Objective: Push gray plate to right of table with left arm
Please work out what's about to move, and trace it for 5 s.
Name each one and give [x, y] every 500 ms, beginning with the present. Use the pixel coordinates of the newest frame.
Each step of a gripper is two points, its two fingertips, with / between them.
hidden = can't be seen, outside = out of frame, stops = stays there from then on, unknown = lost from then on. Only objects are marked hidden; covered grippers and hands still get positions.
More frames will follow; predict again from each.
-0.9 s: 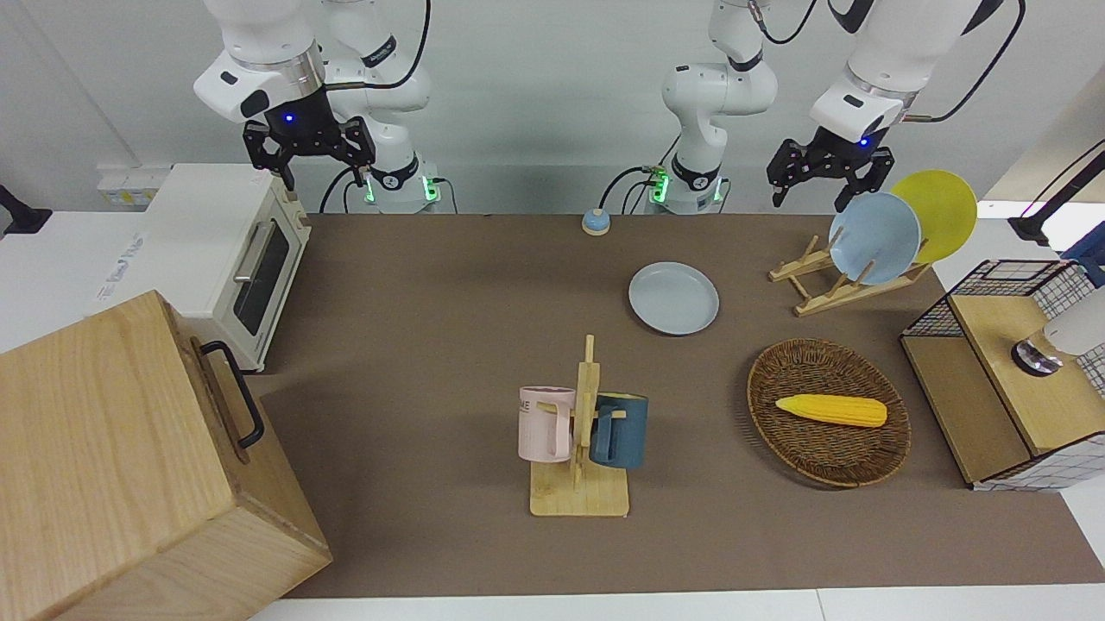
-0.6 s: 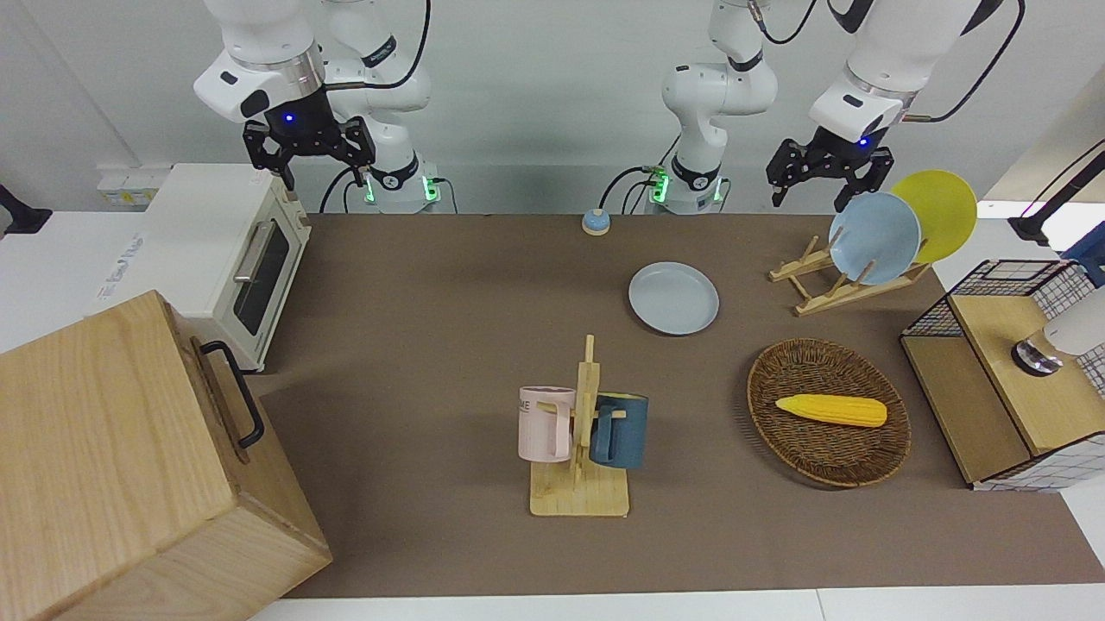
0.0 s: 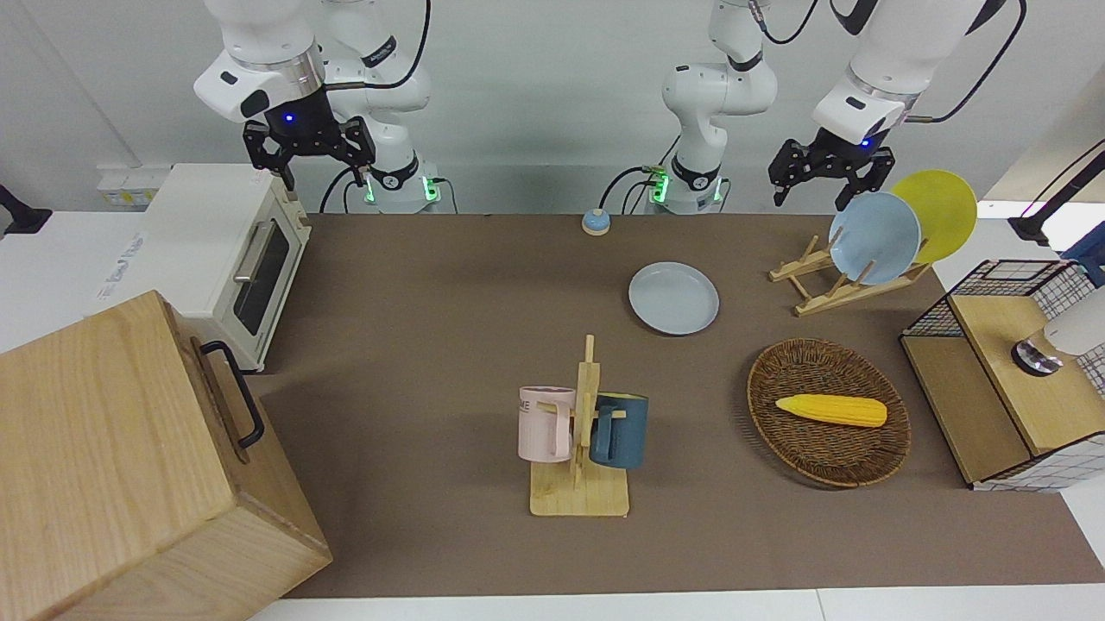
gray plate: [673, 297] [673, 297] [673, 297] [673, 297] [673, 297] [673, 297] [673, 297] [671, 297] [664, 295] [641, 290] [601, 291]
robot's left gripper: [779, 202]/[836, 206] [779, 201]/[835, 204] [779, 200]/[835, 204] [777, 200]/[833, 204] [766, 209]/[819, 213] [747, 253]/[794, 256] [726, 273]/[765, 274] [697, 279]/[728, 279] [702, 282]/[704, 282] [680, 286]/[681, 286] [636, 283]/[637, 282]

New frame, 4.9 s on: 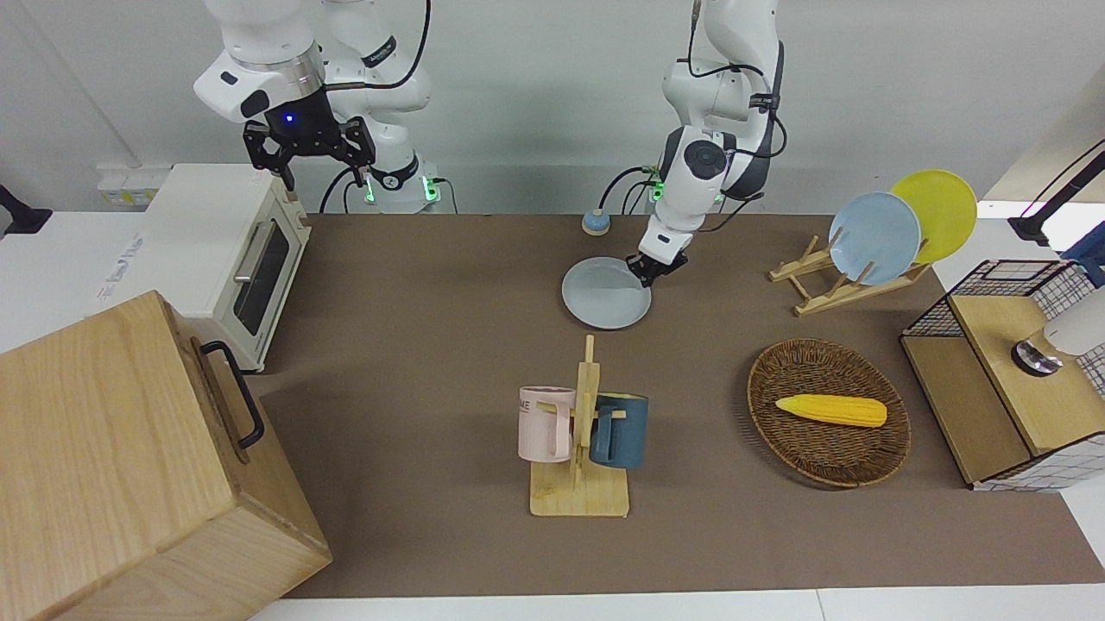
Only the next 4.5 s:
gray plate: [606, 291] [569, 291] [534, 294] [507, 295] [493, 295] stops
robot's left gripper: [644, 284]/[645, 284] [604, 282]/[606, 282] [569, 283]/[570, 283] [540, 283]/[541, 283] [523, 285]/[534, 283] [532, 278]/[571, 271] [617, 253]/[663, 250] [735, 246]/[788, 244] [774, 221]/[829, 216] [778, 208]/[833, 203]

